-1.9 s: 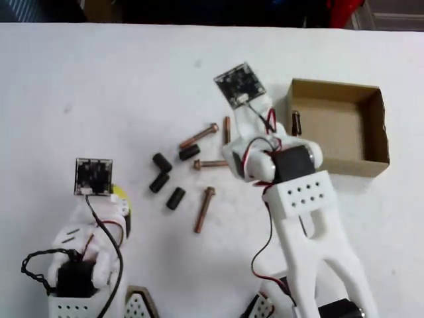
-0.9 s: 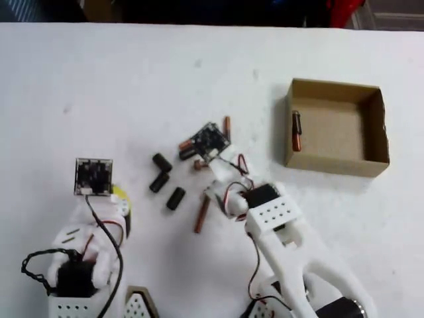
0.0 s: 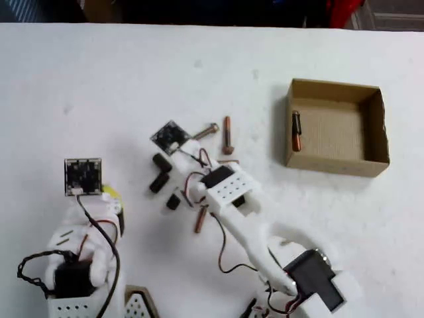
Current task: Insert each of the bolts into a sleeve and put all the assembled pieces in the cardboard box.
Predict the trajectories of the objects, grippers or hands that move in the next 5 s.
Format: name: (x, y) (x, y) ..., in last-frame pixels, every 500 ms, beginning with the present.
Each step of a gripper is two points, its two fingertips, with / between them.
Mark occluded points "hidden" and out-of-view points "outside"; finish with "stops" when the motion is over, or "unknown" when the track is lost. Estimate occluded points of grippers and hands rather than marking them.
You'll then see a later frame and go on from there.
black sleeve: (176, 198) (176, 198) (176, 198) hidden hidden hidden (176, 198) (176, 199) (178, 199) (200, 184) (216, 175)
right gripper: (185, 196)/(194, 187) (178, 194)/(194, 188) (176, 191)/(196, 190) (170, 196)/(191, 198) (167, 200)/(188, 201) (169, 198)/(189, 200) (170, 196)/(190, 199) (171, 197)/(187, 200) (172, 198)/(184, 202) (195, 183)/(207, 184) (209, 176)/(221, 172)

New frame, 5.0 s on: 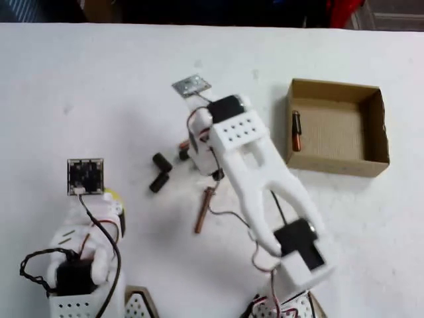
left gripper: (100, 188)/(106, 188) (100, 188)/(106, 188) (100, 188)/(106, 188) (100, 188)/(106, 188) (100, 188)/(106, 188) (100, 188)/(106, 188) (100, 188)/(106, 188) (100, 188)/(106, 188) (102, 188)/(108, 188) (106, 187)/(112, 187) (111, 181)/(117, 182)
right gripper: (209, 176)/(221, 172) (227, 184)/(238, 178) (241, 194)/(252, 187) (246, 191)/(256, 184) (255, 191)/(265, 186) (253, 195)/(264, 189) (253, 196)/(263, 189) (253, 196)/(263, 189) (254, 194)/(264, 188) (258, 190)/(268, 184) (262, 178)/(273, 173)

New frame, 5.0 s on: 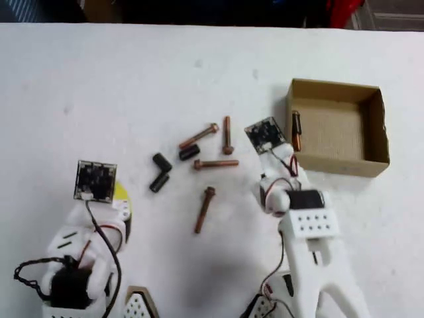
copper bolt: (204, 209) (204, 209) (204, 209) (204, 209) (204, 209) (204, 209) (204, 209) (202, 209) (199, 204) (196, 200) (193, 195)
left gripper: (111, 181)/(117, 182) (122, 177)/(128, 179) (156, 179)/(163, 182) (177, 181)/(187, 187) (191, 185)/(207, 193) (200, 195)/(218, 203) (199, 201)/(216, 209) (199, 204)/(212, 209) (197, 199)/(208, 204) (194, 193)/(204, 198) (191, 188)/(200, 193)
right gripper: (262, 178)/(273, 173) (261, 187)/(271, 182) (268, 188)/(279, 184) (275, 189)/(286, 186) stops

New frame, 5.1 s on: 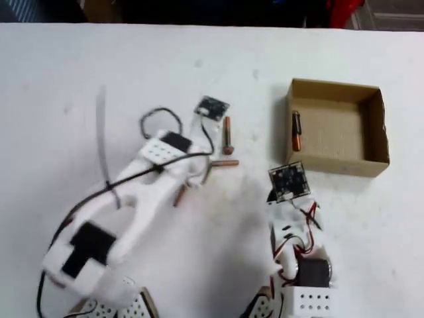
black sleeve: hidden (251, 176) (220, 171) (214, 170) (208, 169) (206, 169) (205, 169) (205, 169) (205, 169) (207, 170) (211, 168)
copper bolt: (185, 185) (158, 174) (162, 147) (168, 140) (173, 132) (182, 133) (188, 137) (190, 140) (198, 152) (204, 161) (209, 166)
left gripper: (183, 178)/(192, 182) (156, 164)/(166, 168) (155, 140)/(166, 145) (160, 132)/(173, 136) (165, 123)/(180, 126) (171, 123)/(187, 126) (176, 126)/(192, 127) (177, 129)/(193, 129) (186, 140)/(202, 142) (191, 149)/(207, 151) (180, 141)/(213, 147)
right gripper: (272, 192)/(283, 189) (244, 171)/(256, 166) (211, 166)/(224, 160) (205, 164)/(218, 159) (199, 163)/(212, 157) (197, 163)/(210, 157) (196, 164)/(209, 158) (196, 164)/(209, 158) (196, 164)/(209, 158) (199, 164)/(213, 158) (203, 163)/(217, 157)

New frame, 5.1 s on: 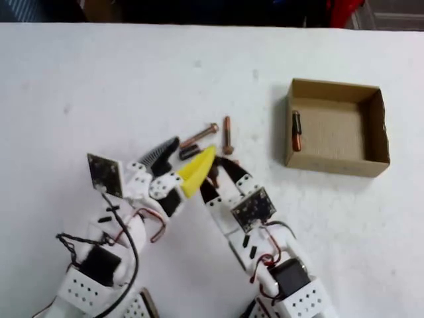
black sleeve: (211, 168) (232, 160) (268, 163) (298, 151) (311, 133) hidden hidden (306, 121) (306, 121) hidden hidden
copper bolt: (210, 167) (232, 159) (268, 162) (298, 151) (310, 134) (308, 132) (306, 130) (306, 128) (307, 128) hidden hidden
left gripper: (178, 138)/(215, 146) (142, 138)/(155, 139) (138, 156)/(143, 157) (140, 176)/(146, 178) (139, 188)/(145, 189) (135, 193)/(141, 194) (132, 198)/(138, 199) (131, 200)/(136, 201) (131, 200)/(136, 201) (131, 200)/(137, 202) (126, 202)/(132, 204)
right gripper: (204, 163)/(217, 157) (223, 155)/(237, 149) (259, 156)/(274, 152) (290, 145)/(304, 143) (305, 129)/(317, 127) (303, 126)/(316, 125) (301, 123)/(315, 122) (303, 115)/(320, 114) (303, 100)/(321, 98) (292, 90)/(310, 87) (260, 102)/(278, 97)

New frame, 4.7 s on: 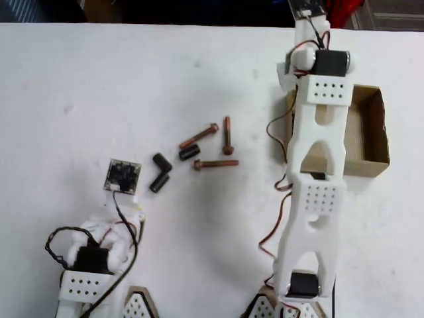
left gripper: (131, 201)/(137, 202) (123, 204)/(129, 205) (112, 206)/(117, 207) (96, 209)/(102, 209) (85, 213)/(91, 212) (81, 214)/(87, 213) (78, 215)/(83, 213) (79, 215)/(85, 213) (81, 214)/(87, 212) (83, 213)/(89, 212) (89, 212)/(95, 211)
right gripper: (286, 88)/(304, 84) (243, 112)/(260, 105) (204, 137)/(221, 128) (177, 161)/(192, 149) (164, 169)/(178, 156) (159, 175)/(173, 162) (155, 180)/(168, 166) (155, 172)/(168, 159) (157, 168)/(167, 159) (161, 153)/(170, 144) (183, 141)/(193, 132)

